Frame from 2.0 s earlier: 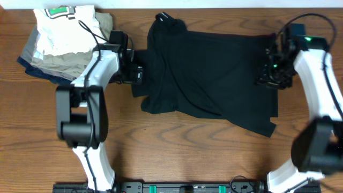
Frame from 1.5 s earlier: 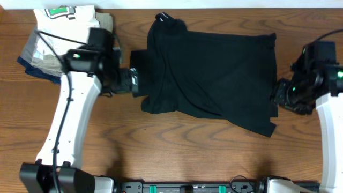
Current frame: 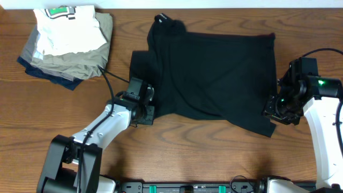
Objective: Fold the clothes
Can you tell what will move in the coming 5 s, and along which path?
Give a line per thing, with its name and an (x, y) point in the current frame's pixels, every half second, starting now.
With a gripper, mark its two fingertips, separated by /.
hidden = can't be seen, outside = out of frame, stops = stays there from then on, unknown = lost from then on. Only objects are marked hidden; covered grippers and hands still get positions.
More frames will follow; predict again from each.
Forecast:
robot's left gripper: (147, 117)/(147, 117) (142, 97)/(143, 97) (144, 95)/(144, 95) (149, 65)/(149, 65) (151, 54)/(155, 54) (124, 78)/(150, 77) (131, 92)/(152, 93) (137, 93)/(157, 96) (147, 96)/(148, 96) (138, 103)/(139, 103) (135, 111)/(136, 111)
robot's right gripper: (263, 113)/(271, 116) (261, 123)/(269, 127) (261, 130)/(269, 134) (261, 129)/(269, 133) (261, 127)/(268, 131) (260, 126)/(268, 130) (260, 124)/(268, 128) (260, 125)/(268, 129) (260, 125)/(268, 129) (259, 131)/(267, 136) (257, 129)/(269, 135)

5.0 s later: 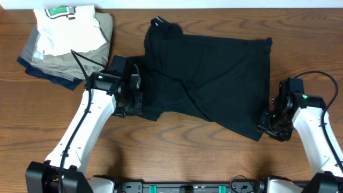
black t-shirt: (206, 77) (206, 77) (206, 77) (206, 76) (205, 75) (203, 73) (203, 72) (202, 71) (201, 68) stops
robot's left gripper: (135, 111)/(136, 111) (136, 109)/(137, 109) (136, 107)/(137, 107) (137, 107)/(137, 107) (137, 103)/(138, 103) (131, 103)/(132, 103) (135, 102)/(135, 102) (140, 78)/(140, 78) (143, 70)/(144, 70) (147, 64)/(147, 64) (147, 59)/(148, 59)
robot's right gripper: (257, 129)/(269, 135) (259, 135)/(271, 143) (260, 128)/(268, 133) (260, 127)/(260, 128) (269, 127)/(269, 127) (291, 117)/(291, 117) (294, 112)/(294, 112) (297, 96)/(297, 96) (285, 83)/(285, 83) (280, 80)/(280, 80) (277, 76)/(277, 76)

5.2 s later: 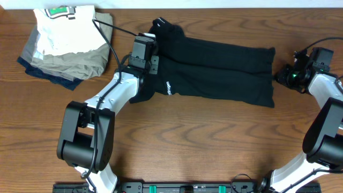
robot's left gripper: (140, 55)/(152, 57) (132, 62)/(156, 66) (140, 17)/(166, 23) (159, 28)/(179, 39) (168, 23)/(185, 36) (167, 21)/(181, 30) (170, 26)/(173, 28) (166, 18)/(168, 19) (154, 13)/(167, 19) (157, 27)/(171, 37) (159, 26)/(172, 37)
robot's right gripper: (275, 74)/(280, 77) (275, 63)/(291, 70) (263, 49)/(283, 52) (262, 56)/(283, 58) (262, 58)/(282, 61) (263, 57)/(282, 59) (263, 55)/(282, 58) (263, 55)/(281, 57) (251, 58)/(269, 59) stops

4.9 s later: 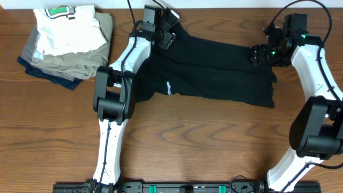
robot's left gripper: (159, 25)/(172, 36) (163, 30)/(169, 35) (167, 30)/(168, 30) (166, 31)/(167, 31) (160, 27)/(172, 27) (158, 25)/(169, 21) (158, 27)/(171, 26) (159, 27)/(172, 34) (162, 30)/(172, 37) (166, 30)/(172, 34) (167, 34)/(168, 34)

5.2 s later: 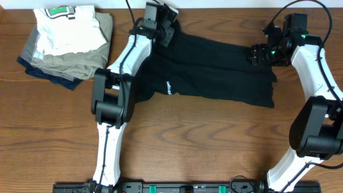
black t-shirt: (200, 68) (200, 68) (200, 70) (200, 70) (200, 70) (201, 70) (200, 67) (198, 71) (197, 76) (194, 78) (193, 78)
robot's left gripper: (166, 29)/(167, 29) (162, 44)/(162, 44) (162, 47)/(163, 47) (162, 46)/(163, 46) (162, 45)/(163, 46) (161, 44)/(161, 44) (157, 30)/(157, 30) (152, 47)/(153, 47) (149, 65)/(149, 65) (136, 78)/(154, 87) (124, 63)/(148, 70)
robot's right gripper: (248, 58)/(264, 59) (247, 56)/(264, 58) (256, 57)/(273, 60) (260, 55)/(272, 57) (265, 57)/(266, 57) (273, 56)/(273, 56) (276, 55)/(276, 55) (275, 63)/(275, 63) (273, 73)/(273, 73) (266, 80)/(277, 85) (262, 78)/(279, 85)

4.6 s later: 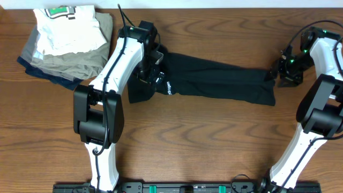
black t-shirt: (194, 78) (193, 78) (199, 78) (217, 78) (225, 77) (204, 76) stops
robot's left gripper: (134, 79)/(155, 90) (116, 56)/(142, 61) (109, 55)/(135, 59) stops
robot's right gripper: (266, 80)/(279, 86) (259, 79)/(275, 85) (260, 86)/(260, 86) (292, 84)/(292, 84) (283, 70)/(283, 70) (228, 60)/(228, 60) (210, 67)/(223, 68) (227, 59)/(241, 60) (224, 68)/(234, 68) (214, 76)/(214, 76) (199, 92)/(202, 92)

